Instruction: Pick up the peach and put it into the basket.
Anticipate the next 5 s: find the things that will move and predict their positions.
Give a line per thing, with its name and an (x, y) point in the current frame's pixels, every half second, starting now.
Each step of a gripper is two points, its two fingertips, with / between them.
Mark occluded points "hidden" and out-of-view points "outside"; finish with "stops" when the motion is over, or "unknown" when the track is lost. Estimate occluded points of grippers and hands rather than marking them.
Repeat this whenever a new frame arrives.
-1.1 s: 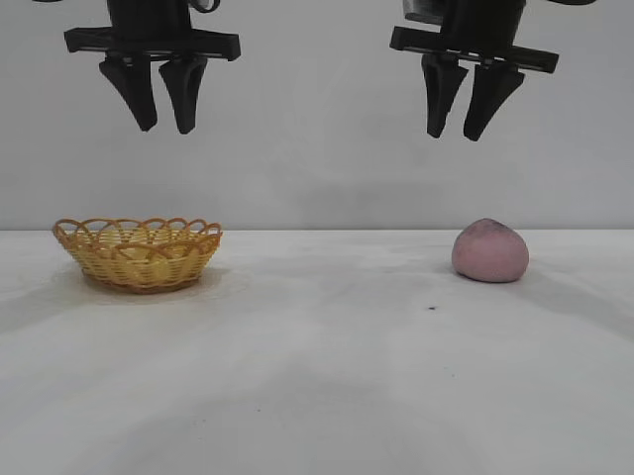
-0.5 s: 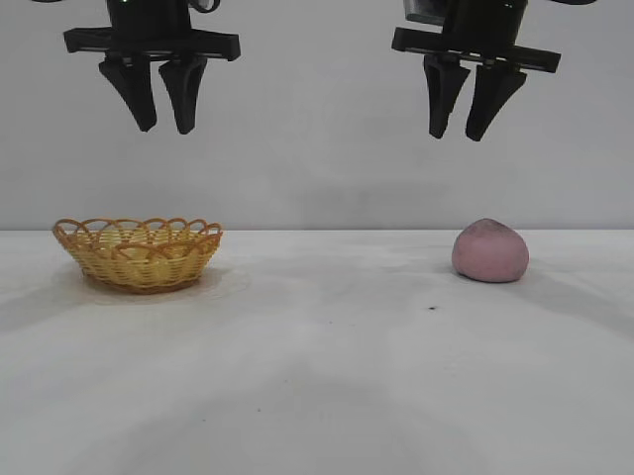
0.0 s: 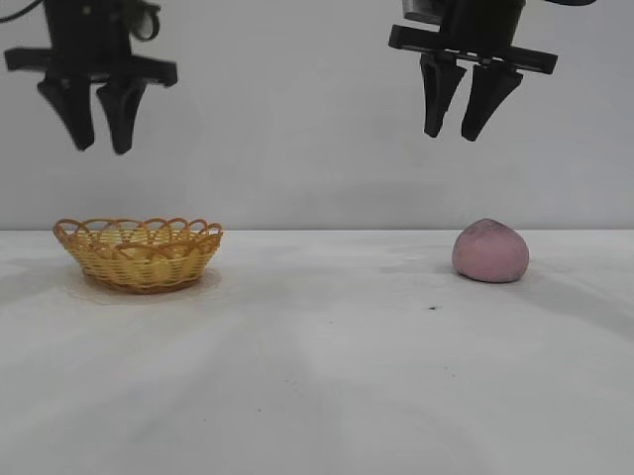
yellow woven basket: (138, 255) (169, 244) (211, 238) (274, 251) (270, 275) stops
pink peach: (490, 251) (490, 251) (490, 251) (490, 251) (490, 251) (490, 251) (490, 251) (490, 251) (490, 251) (490, 251) (473, 230)
left gripper: (83, 149)/(122, 153) (100, 184)/(127, 184) (125, 222)/(143, 215) (163, 263)/(181, 242) (133, 261)/(176, 235) (46, 204)/(126, 168) outside outside outside outside outside
right gripper: (432, 137)/(470, 140) (430, 136)/(467, 140) (429, 136)/(466, 140) (430, 136)/(467, 140) (426, 135)/(463, 140) (424, 135)/(462, 140) (422, 134)/(459, 140) (420, 134)/(457, 140) (426, 137)/(464, 142) (446, 157)/(484, 159) (454, 180)/(483, 180)

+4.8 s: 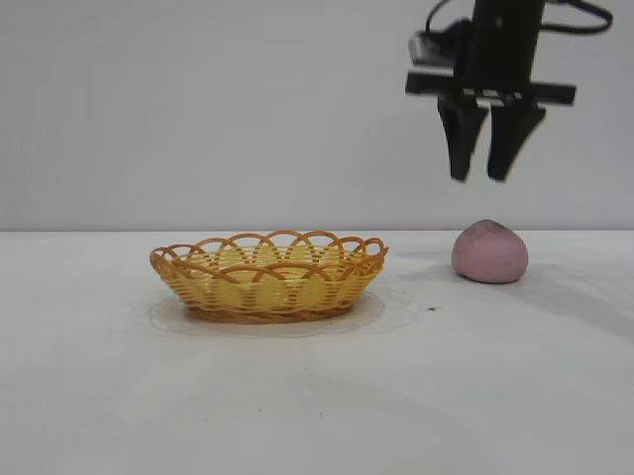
pink peach: (490, 251) (447, 197) (295, 179) (283, 247) (286, 263) stops
right gripper: (459, 180)/(497, 181) (446, 180)/(461, 178) (307, 163)/(320, 163) (276, 211)/(320, 211) (458, 175)/(510, 173) outside outside outside outside outside outside

